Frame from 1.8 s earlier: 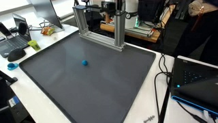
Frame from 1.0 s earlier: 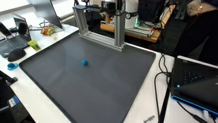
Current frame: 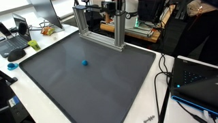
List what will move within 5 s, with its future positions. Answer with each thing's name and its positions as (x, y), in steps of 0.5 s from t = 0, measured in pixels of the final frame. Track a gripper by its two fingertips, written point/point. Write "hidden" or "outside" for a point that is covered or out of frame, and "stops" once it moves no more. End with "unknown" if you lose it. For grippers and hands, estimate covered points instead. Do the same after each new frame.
wooden roller with handle: (108, 23) (108, 23) (108, 23) (108, 23) (108, 23) (108, 23) (107, 23) (105, 24) (104, 25) (99, 32) (93, 41)
gripper: outside/(112, 1) outside/(112, 3) (101, 2)/(112, 5) (101, 3)/(112, 7) (101, 4)/(112, 8) (101, 5)/(112, 8) (103, 7)/(110, 9) (104, 7)/(109, 9) (101, 9)/(106, 11) (97, 14)/(102, 16) (90, 24)/(96, 27)

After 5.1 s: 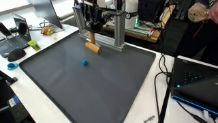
wooden roller with handle: (93, 42) (90, 45) (87, 49) (84, 52) (84, 53) (83, 55) (83, 56) (84, 56) (86, 55) stops
gripper: (88, 26)/(94, 29) (88, 29)/(94, 31) (83, 32)/(87, 36) (79, 38)/(82, 41) (76, 42)/(80, 45) (76, 42)/(80, 45) (78, 42)/(81, 46) (78, 42)/(81, 46) (80, 43)/(84, 47) (81, 43)/(85, 47) (80, 42)/(83, 46)

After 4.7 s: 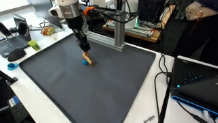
wooden roller with handle: (87, 55) (86, 55) (86, 56) (85, 56) (84, 56) (83, 57) (82, 58) (82, 58) (82, 58) (83, 57) (87, 55)
gripper: (81, 43)/(85, 47) (79, 42)/(82, 46) (80, 43)/(83, 47) (79, 44)/(82, 47) (78, 44)/(82, 48) (77, 44)/(81, 48) (76, 45)/(79, 49) (74, 45)/(77, 49) (75, 45)/(78, 49) (77, 44)/(80, 48) (79, 44)/(83, 48)

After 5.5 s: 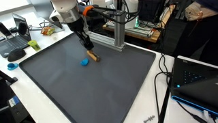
wooden roller with handle: (91, 53) (90, 46) (88, 43) (86, 44) (86, 47) (86, 49) (84, 52) (83, 55) (83, 56) stops
gripper: (84, 42)/(88, 46) (83, 37)/(88, 39) (77, 28)/(84, 28) (77, 35)/(85, 34) (77, 36)/(85, 35) (76, 39)/(83, 37) (75, 44)/(83, 42) (74, 47)/(82, 45) (75, 47)/(82, 45) (76, 48)/(83, 46) (76, 49)/(83, 46)

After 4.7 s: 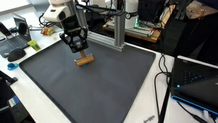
gripper: (76, 49)/(83, 46) (76, 49)/(83, 46) (75, 48)/(83, 45) (75, 47)/(82, 45) (75, 47)/(82, 45) (75, 47)/(82, 44) (76, 47)/(83, 44) (78, 48)/(85, 45) (79, 49)/(86, 46) (80, 49)/(87, 46) (80, 49)/(87, 46)

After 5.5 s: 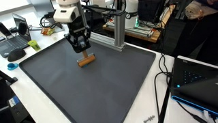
wooden roller with handle: (85, 57) (84, 56) (83, 55) (82, 54) (79, 51) (76, 48) (74, 46) (76, 49) (78, 51) (80, 55) (80, 58)
gripper: (79, 49)/(86, 46) (78, 48)/(84, 45) (77, 47)/(83, 44) (75, 47)/(82, 44) (74, 46)/(81, 43) (72, 44)/(79, 42) (65, 32)/(73, 32) (70, 35)/(77, 36) (72, 39)/(78, 41) (74, 43)/(80, 45) (74, 46)/(79, 49)

